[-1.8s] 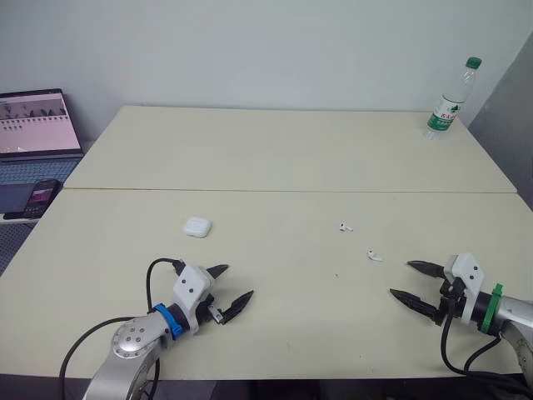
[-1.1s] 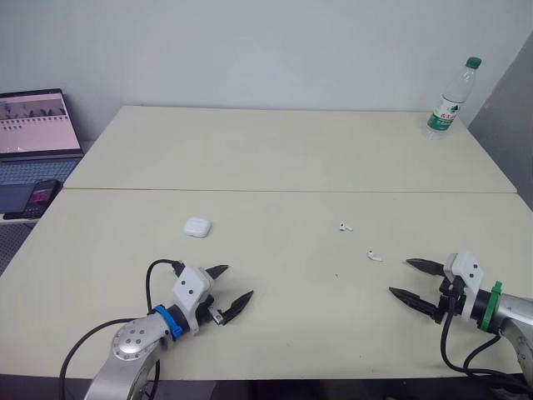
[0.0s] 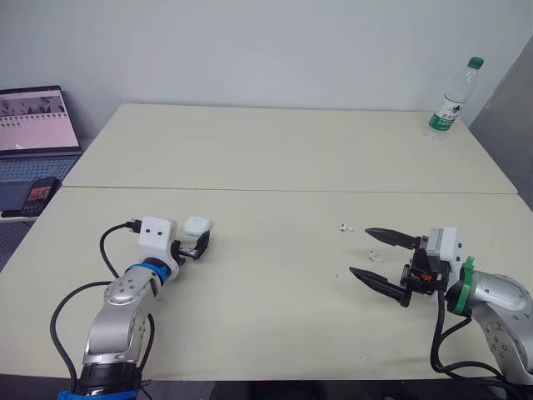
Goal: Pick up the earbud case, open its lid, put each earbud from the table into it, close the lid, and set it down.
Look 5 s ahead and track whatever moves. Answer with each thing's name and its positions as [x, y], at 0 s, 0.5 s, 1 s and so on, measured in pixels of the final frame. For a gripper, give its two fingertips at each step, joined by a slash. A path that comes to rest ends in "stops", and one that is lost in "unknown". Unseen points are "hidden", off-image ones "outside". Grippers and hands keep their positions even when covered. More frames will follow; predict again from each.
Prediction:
white earbud case: [197, 227] [202, 226] [235, 215] [292, 199] [297, 202] [297, 202] [313, 192] [313, 224] [307, 239] [304, 244] [302, 244]
left gripper: [171, 227]/[209, 231] [183, 225]/[214, 230] [223, 210]/[247, 221] [284, 191]/[305, 211] [290, 193]/[309, 214] [288, 193]/[306, 217] [277, 207]/[296, 231] [291, 221]/[298, 243] [296, 227]/[304, 252] [296, 233]/[303, 251] [294, 236]/[301, 247]
right gripper: [365, 230]/[349, 267] [364, 234]/[348, 268] [357, 228]/[341, 251] [326, 204]/[317, 208] [300, 200]/[292, 199] [299, 205]/[292, 205] [316, 197]/[310, 199] [321, 221]/[313, 233] [317, 233]/[309, 250] [313, 235]/[305, 252] [317, 232]/[309, 250]

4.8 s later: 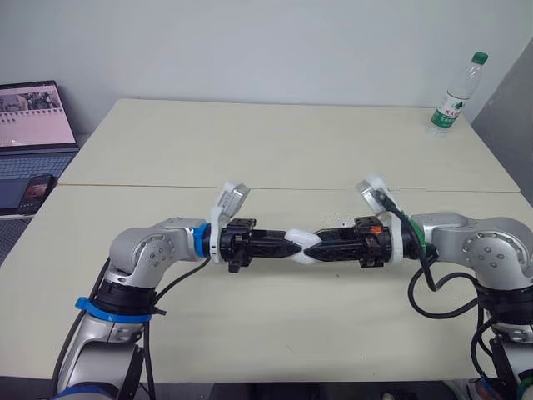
white earbud case: [303, 246] [299, 242] [295, 237] [291, 233] [288, 235] [292, 233] [294, 233] [296, 219] [297, 177] [303, 167] [302, 167]
white earbud: hidden hidden hidden [374, 256] [374, 256] [374, 256] [369, 250] [351, 210] [334, 141] [311, 136] [301, 153]
left gripper: [296, 237]/[302, 248] [292, 234]/[299, 246] [288, 232]/[296, 243] [285, 229]/[292, 241] [282, 232]/[291, 243] [286, 230]/[296, 241] [288, 231]/[298, 241] [289, 217]/[300, 227] [291, 176]/[304, 183] [297, 166]/[310, 172] [297, 167]/[310, 173]
right gripper: [311, 235]/[303, 252] [327, 227]/[318, 248] [344, 220]/[333, 244] [361, 212]/[347, 240] [377, 236]/[369, 265] [374, 244]/[370, 266] [369, 247]/[366, 253] [352, 207]/[348, 213] [335, 139]/[327, 143] [312, 134]/[303, 137] [303, 149]/[294, 154]

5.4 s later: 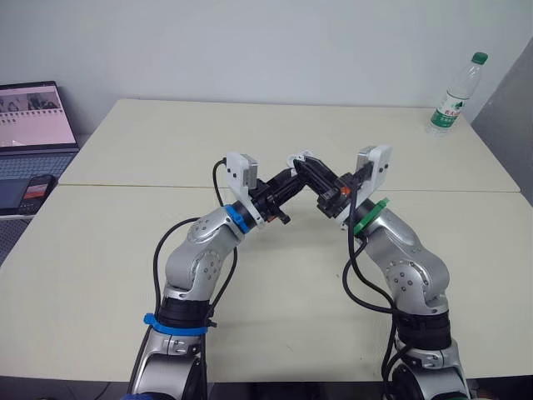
white earbud case: [302, 167] [301, 168] [301, 170] [292, 173] [281, 184] [278, 186] [279, 186] [281, 187] stops
white earbud: [300, 159] [299, 162] [297, 170] [287, 173] [277, 185] [273, 187] [274, 187] [276, 188] stops
white earbud: [346, 227] [346, 227] [346, 227] [346, 227] [346, 227] [346, 227] [375, 245] [411, 283] stops
left gripper: [297, 168]/[309, 173] [295, 169]/[307, 175] [296, 171]/[308, 177] [286, 172]/[299, 177] [275, 183]/[287, 190] [272, 186]/[285, 193] [273, 185]/[286, 192] [275, 186]/[287, 193] stops
right gripper: [303, 156]/[293, 161] [302, 158]/[292, 163] [311, 153]/[282, 165] [349, 169]/[325, 185] [347, 212]/[334, 241] [344, 222]/[338, 234] [375, 239]/[372, 250] [406, 277]/[408, 288] [412, 268]/[419, 301] [409, 268]/[414, 299] [406, 268]/[409, 297]

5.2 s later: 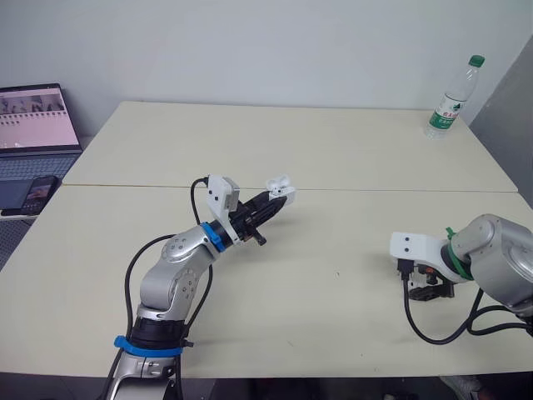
white earbud: [413, 284] [413, 284] [414, 284] [415, 285] [416, 287] [417, 287] [418, 288] [419, 287] [417, 286] [415, 284] [394, 260]
right gripper: [405, 268]/[407, 296] [408, 270]/[411, 295] [411, 271]/[415, 294] [413, 273]/[416, 294] [414, 276]/[416, 295] [415, 275]/[418, 294] [417, 275]/[420, 295] [417, 278]/[422, 299] [415, 276]/[419, 297] [413, 277]/[417, 293] [393, 255]/[393, 264]

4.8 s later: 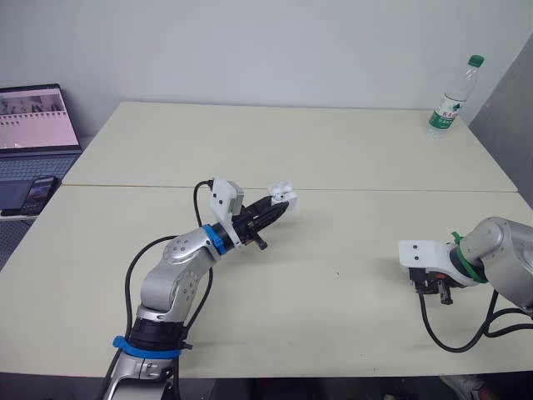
white earbud case: [283, 196] [286, 194] [293, 185] [294, 183] [294, 183] [301, 192] [318, 212] [328, 226] stops
white earbud: [278, 197] [281, 195] [288, 186] [289, 184] [289, 184] [295, 192] [311, 210] [321, 222] hidden hidden hidden
white earbud: [415, 284] [363, 221] [320, 162] [304, 168] [302, 175] [307, 188] [325, 210] [336, 223] hidden hidden hidden
left gripper: [277, 195]/[289, 202] [280, 193]/[292, 200] [287, 184]/[300, 190] [288, 182]/[302, 189] [289, 182]/[302, 189] [294, 190]/[307, 199] [310, 209]/[321, 220] [319, 220]/[329, 233] stops
right gripper: [413, 280]/[416, 289] [364, 216]/[359, 224] [321, 157]/[312, 165] [306, 161]/[297, 169] [310, 163]/[295, 176] [322, 167]/[301, 184] [334, 189]/[322, 197] [343, 202]/[337, 204] [347, 200]/[341, 203] [353, 205]/[348, 208] [360, 212]/[355, 214]

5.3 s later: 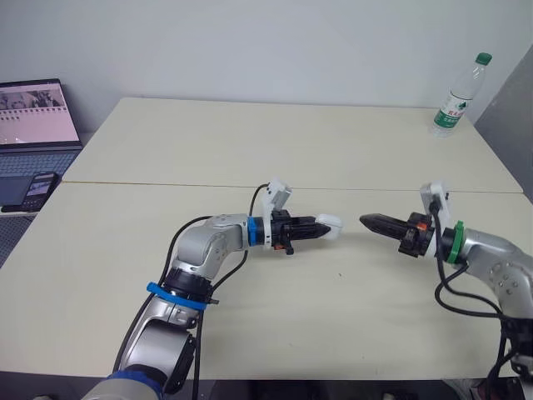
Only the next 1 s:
white earbud case: [328, 227] [326, 237] [319, 233]
left gripper: [321, 219]/[331, 228] [320, 229]/[330, 238] [291, 221]/[309, 238]
right gripper: [364, 216]/[359, 218] [370, 220]/[366, 223] [374, 222]/[371, 224]

